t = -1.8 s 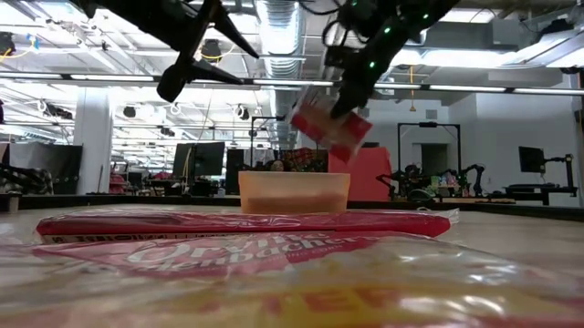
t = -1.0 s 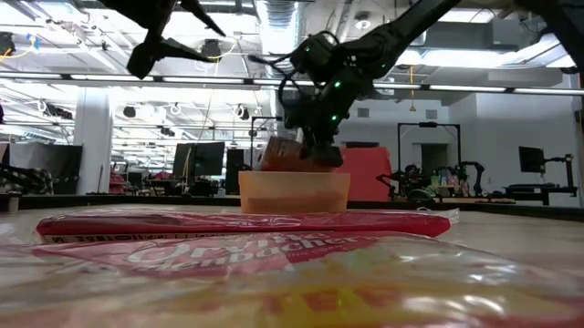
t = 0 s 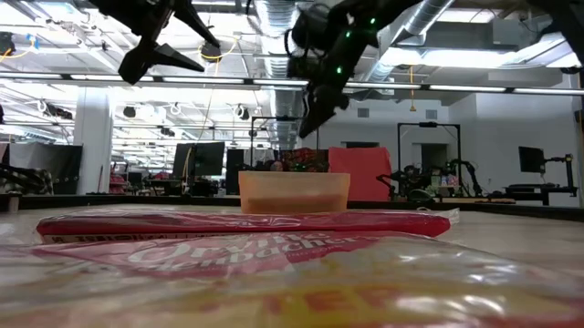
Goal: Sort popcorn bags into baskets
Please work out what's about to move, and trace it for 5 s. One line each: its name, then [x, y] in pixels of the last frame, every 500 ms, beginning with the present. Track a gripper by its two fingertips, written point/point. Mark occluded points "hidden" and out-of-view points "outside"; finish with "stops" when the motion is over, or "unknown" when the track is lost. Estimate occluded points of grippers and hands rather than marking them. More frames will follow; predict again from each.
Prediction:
robot's left gripper: [207, 67]/[219, 45] [201, 76]/[214, 55] [199, 78]/[213, 57] [192, 87]/[206, 67] [184, 94]/[199, 75] stops
robot's right gripper: [300, 137]/[299, 135] [303, 172]/[303, 171] [295, 182]/[295, 181] [282, 135]/[282, 135] [320, 160]/[320, 159] [321, 169]/[321, 169] [326, 173]/[326, 172] [324, 177]/[325, 177] [294, 171]/[294, 171] [281, 165]/[281, 165] [280, 167]/[280, 167]

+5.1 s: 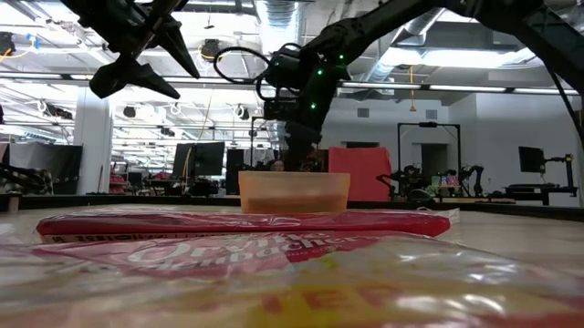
robot's left gripper: [184, 94]/[199, 76] [182, 96]/[198, 77] [178, 99]/[194, 82] [176, 102]/[192, 85] [192, 94]/[202, 81] [262, 117]/[262, 117] [289, 167]/[289, 167] [262, 189]/[262, 189] [288, 177]/[288, 177] [276, 180]/[276, 180] [298, 174]/[298, 174]
robot's right gripper: [284, 172]/[284, 172] [281, 177]/[281, 177] [266, 166]/[266, 166] [274, 176]/[274, 176] [314, 150]/[314, 150] [361, 65]/[361, 65] [386, 43]/[386, 43] [390, 42]/[390, 42] stops

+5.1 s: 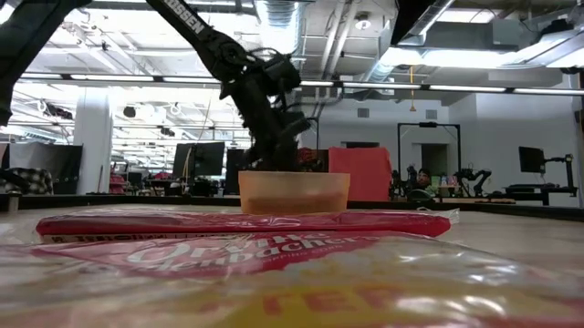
red popcorn bag: [245, 226] [245, 226] [245, 226] [245, 226] [245, 226] [245, 226] hidden [308, 201] [305, 175] [303, 149] [296, 159]
red and yellow popcorn bag: [287, 282] [287, 282] [287, 282] [287, 282] [287, 282] [287, 269] [291, 246] [301, 245] stops
robot's left gripper: [294, 182]/[294, 182] [274, 192]/[274, 192] [275, 180]/[275, 180] [227, 86]/[227, 86] [140, 68]/[140, 44] [105, 141]/[113, 111] [114, 152]/[127, 126] [122, 152]/[135, 129] [126, 151]/[137, 129] [121, 156]/[131, 139] [116, 160]/[124, 146]
robot's right gripper: [392, 45]/[392, 45] [392, 44]/[392, 45] [392, 44]/[392, 45] [430, 20]/[430, 22] outside/[360, 16] [304, 110]/[265, 130] [311, 253]/[305, 231] [320, 221]/[320, 220] [300, 94]/[300, 94] [302, 125]/[302, 125] [295, 159]/[297, 158]

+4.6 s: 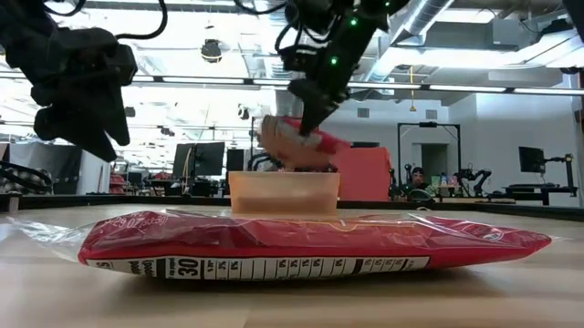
red popcorn bag: [285, 200] [285, 200] [285, 200] [285, 200] [298, 195] [299, 200] [297, 203] [297, 203] hidden hidden hidden
translucent orange basket: [284, 193] [284, 193] [284, 193] [283, 193] [298, 183] [299, 189] stops
red popcorn bag: [302, 144] [294, 162] [286, 180] [284, 185] [298, 174] [299, 182] [297, 188] stops
red and yellow popcorn bag: [301, 245] [301, 245] [301, 245] [301, 245] [301, 245] [301, 245] [301, 245] [301, 245] [337, 242] [397, 236] [456, 231]
robot's left gripper: [118, 158]/[128, 142] [116, 160]/[124, 146] [111, 162]/[119, 149] [116, 160]/[129, 146] [122, 157]/[139, 142] [124, 156]/[141, 141] [126, 155]/[143, 140] outside outside outside [147, 258]/[147, 258]
robot's right gripper: [300, 132]/[301, 132] [293, 157]/[296, 155] [267, 123]/[275, 122] [282, 175]/[283, 174] [296, 148]/[296, 148] [290, 160]/[290, 160] [309, 154]/[309, 155] [377, 89]/[373, 97] [433, 38]/[424, 50] [479, 13]/[465, 29] [400, 29]/[397, 39]

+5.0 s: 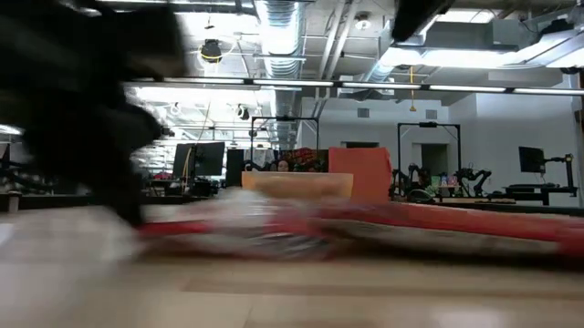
red and yellow popcorn bag: [456, 231] [478, 228] [499, 226] [520, 224] stops
red and yellow popcorn bag: [242, 228] [271, 224] [300, 220] [329, 217] [337, 213] [338, 171] [332, 82] [326, 14] [310, 58] [305, 98] [311, 114]
robot's left gripper: [147, 258]/[147, 258] [195, 176]/[195, 176] [149, 69]/[149, 67] [131, 80]/[131, 77] [122, 86]/[123, 83] [118, 87]/[118, 85] [145, 76]/[148, 73] [182, 11]/outside outside outside outside
robot's right gripper: [400, 29]/[397, 39] [366, 76]/[353, 87] [378, 178]/[346, 167] [377, 203]/[340, 190] [369, 239]/[348, 225] [372, 192]/[371, 192] [335, 13]/[335, 13] outside [310, 13]/[310, 14] [302, 67]/[302, 68] [311, 67]/[310, 68]

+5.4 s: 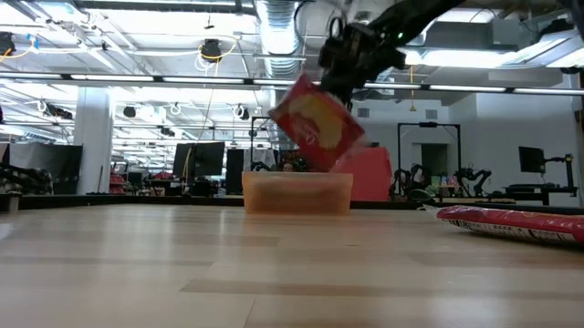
red and yellow popcorn bag: [520, 224] [520, 224] [520, 224] [520, 224] [520, 224] [520, 224] [510, 213] [497, 200] [484, 186] [374, 140] [304, 133]
red and yellow popcorn bag: [318, 124] [298, 156] [290, 169] [290, 169] [292, 170] stops
robot's left gripper: outside outside outside [190, 8]/outside [189, 13]/outside [186, 18]/[189, 4] [185, 20]/[187, 6] [191, 34]/[194, 22] [191, 38]/[194, 26] [190, 39]/[194, 27] [186, 44]/[192, 33]
robot's right gripper: [315, 86]/[314, 88] [303, 113]/[303, 120] [307, 99]/[304, 109] [305, 144]/[305, 144] [310, 153]/[310, 153] [394, 112]/[394, 115] [531, 146]/[553, 165] [571, 234]/outside [487, 182]/[487, 183] [338, 90]/[338, 91] [303, 123]/[303, 123]

